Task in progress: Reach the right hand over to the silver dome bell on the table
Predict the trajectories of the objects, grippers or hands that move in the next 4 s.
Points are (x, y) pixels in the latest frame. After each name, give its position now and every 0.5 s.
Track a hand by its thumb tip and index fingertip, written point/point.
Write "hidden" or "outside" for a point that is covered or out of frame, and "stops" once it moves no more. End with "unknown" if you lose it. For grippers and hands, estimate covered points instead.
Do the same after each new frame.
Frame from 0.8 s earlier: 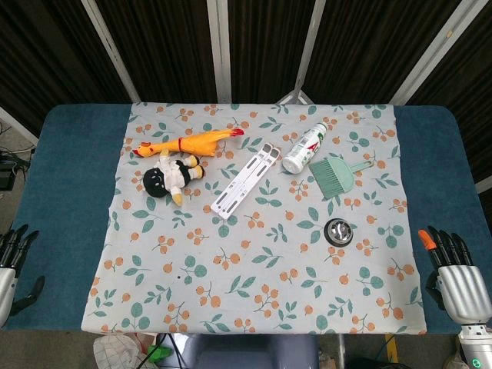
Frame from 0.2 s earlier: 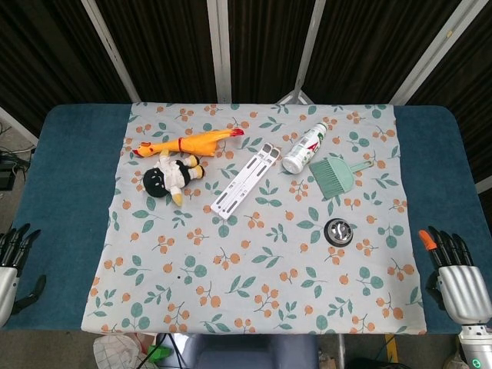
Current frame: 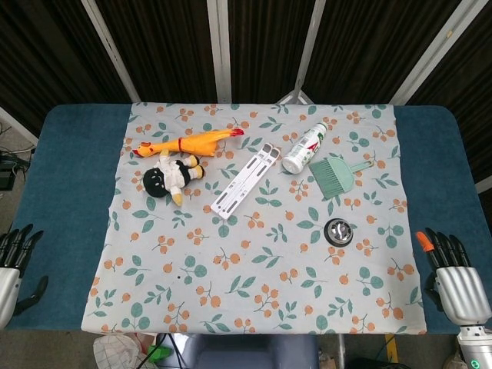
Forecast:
right robot hand: (433, 275)/(418, 233) (413, 259)/(397, 221) (371, 237)/(356, 203) (342, 237)/(328, 206) (330, 234)/(318, 205) (326, 234)/(312, 207) (357, 243)/(342, 209) (398, 256)/(382, 215) (431, 280)/(417, 236)

